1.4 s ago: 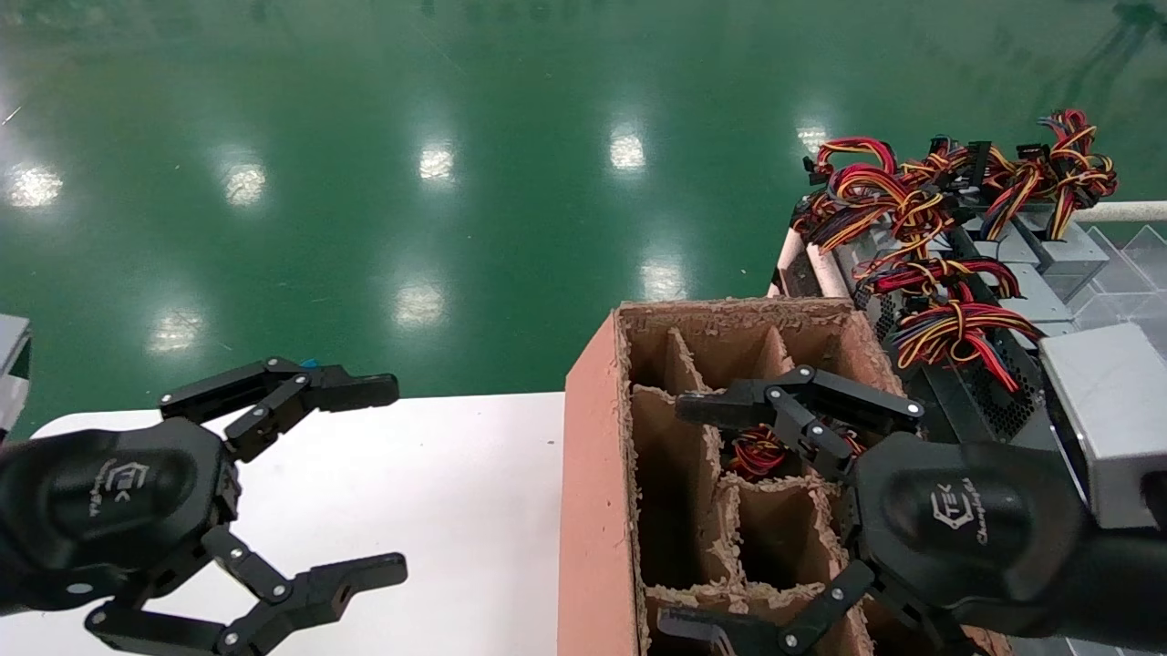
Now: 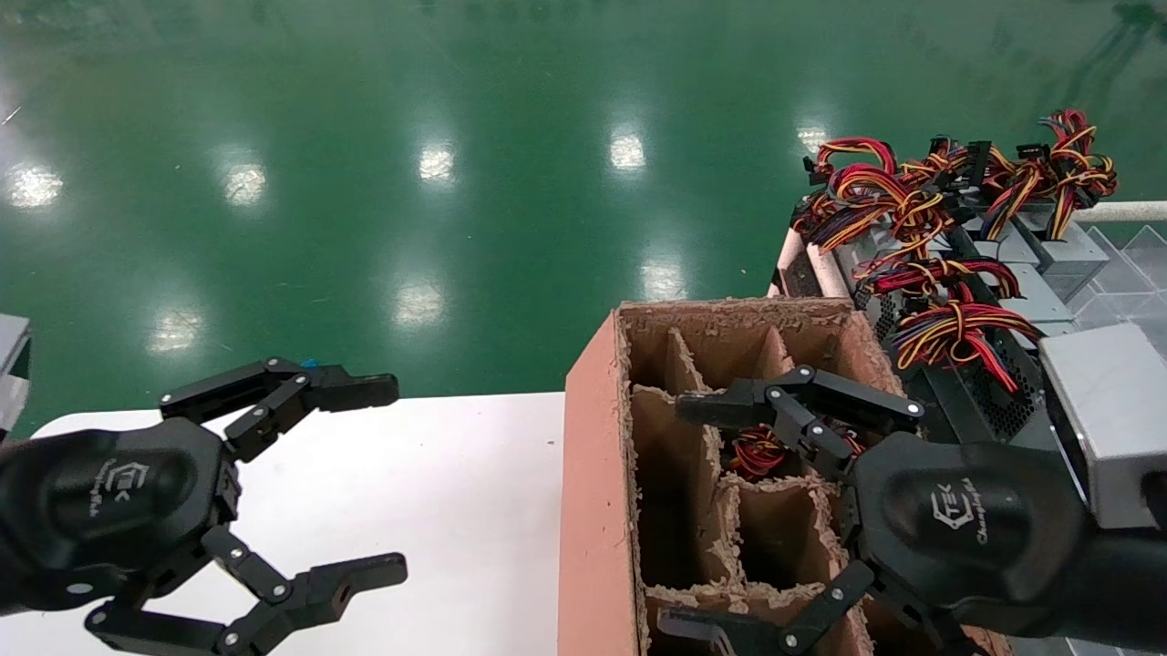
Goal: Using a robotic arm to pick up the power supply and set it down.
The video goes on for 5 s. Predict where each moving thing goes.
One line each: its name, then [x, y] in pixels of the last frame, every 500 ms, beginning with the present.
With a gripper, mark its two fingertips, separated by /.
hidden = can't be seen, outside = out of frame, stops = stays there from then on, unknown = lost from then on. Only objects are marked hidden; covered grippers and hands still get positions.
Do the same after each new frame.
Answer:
left gripper: [396, 388]/[405, 567] [396, 388]/[405, 567] [396, 388]/[405, 567] [396, 388]/[405, 567] [396, 388]/[406, 567] [403, 393]/[412, 558] [416, 411]/[425, 529] [429, 441]/[434, 489] [430, 456]/[434, 472] stops
right gripper: [677, 406]/[658, 621] [677, 406]/[658, 621] [677, 406]/[658, 621] [677, 406]/[658, 621] [677, 406]/[658, 621] [700, 449]/[688, 635] [760, 548]/[759, 654] [823, 638]/[822, 654] [831, 654]/[831, 654] [831, 654]/[831, 654] outside

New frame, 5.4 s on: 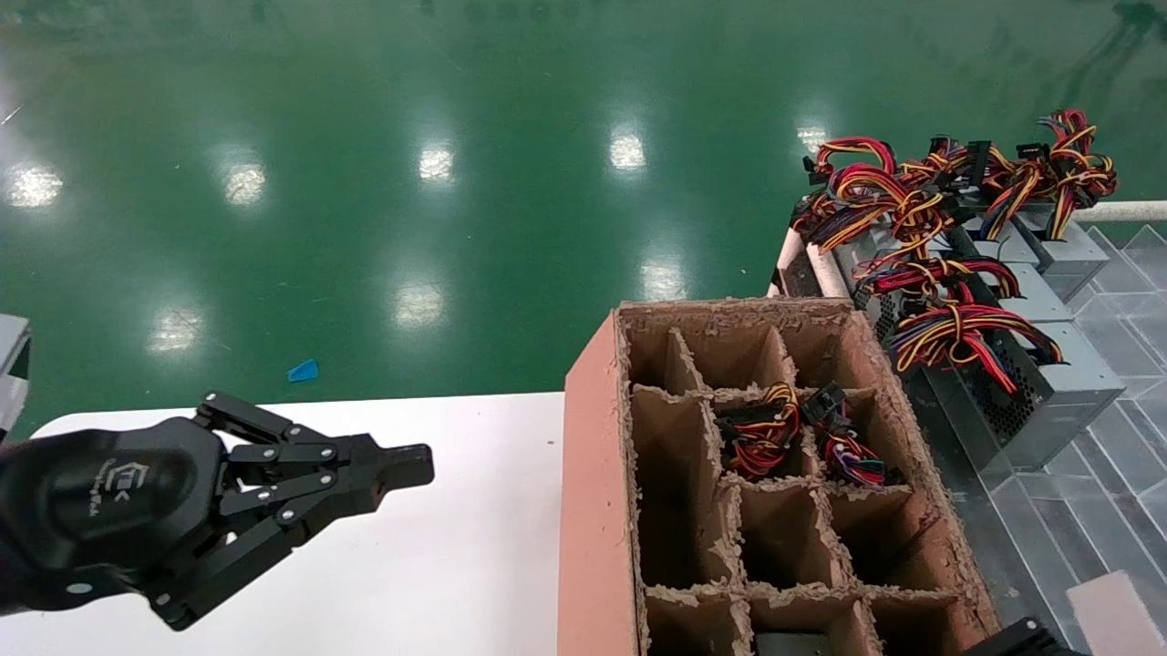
grey power supply with coloured cables: [793, 647] [843, 540] [893, 432] [975, 375] [1081, 466] [1093, 488] [1072, 480] [1042, 460] [1023, 441] [1014, 414] [996, 424]
right gripper: [899, 654]/[904, 654] outside outside outside outside outside [1160, 355]/[1165, 377] [1123, 337]/[1125, 359] [1083, 312]/[1083, 334] [1080, 290]/[1079, 312] [1070, 305]/[1069, 327]

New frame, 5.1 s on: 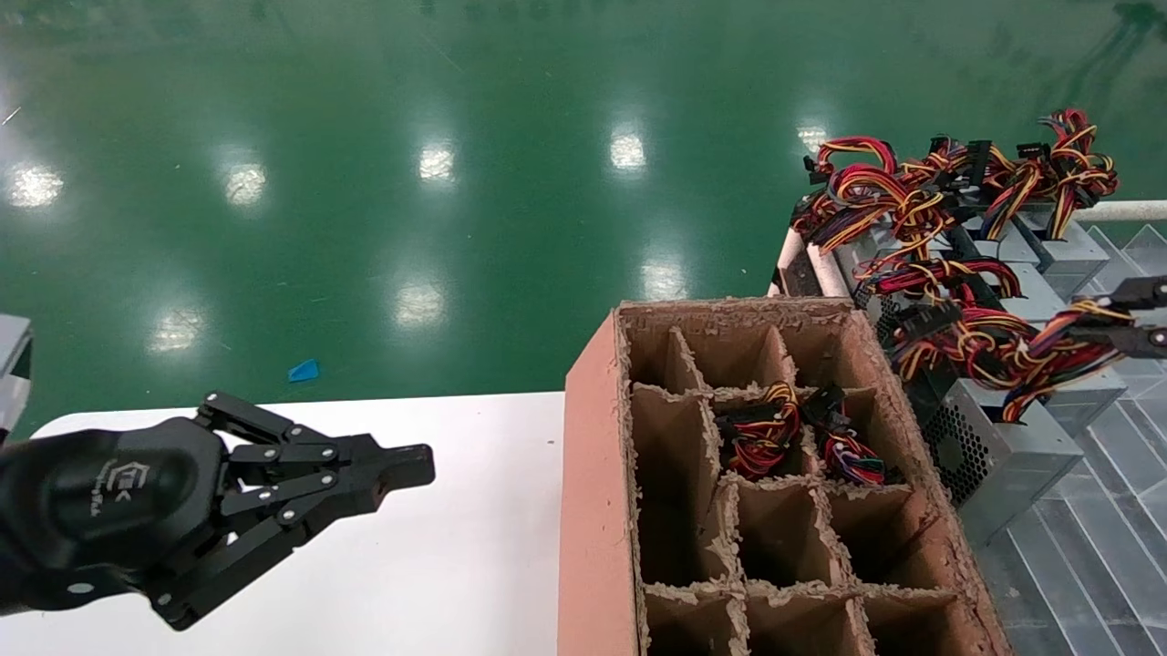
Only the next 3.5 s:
grey power supply with coloured cables: [992, 428] [974, 379] [971, 387] stops
right gripper: [1067, 310]/[1067, 332] [1025, 237]/[1025, 261] [1004, 257]/[1004, 280] [993, 267]/[993, 292] [1054, 201]/[1035, 271] [1062, 155]/[1031, 272] [933, 196]/[906, 328] [809, 263]/[783, 406]

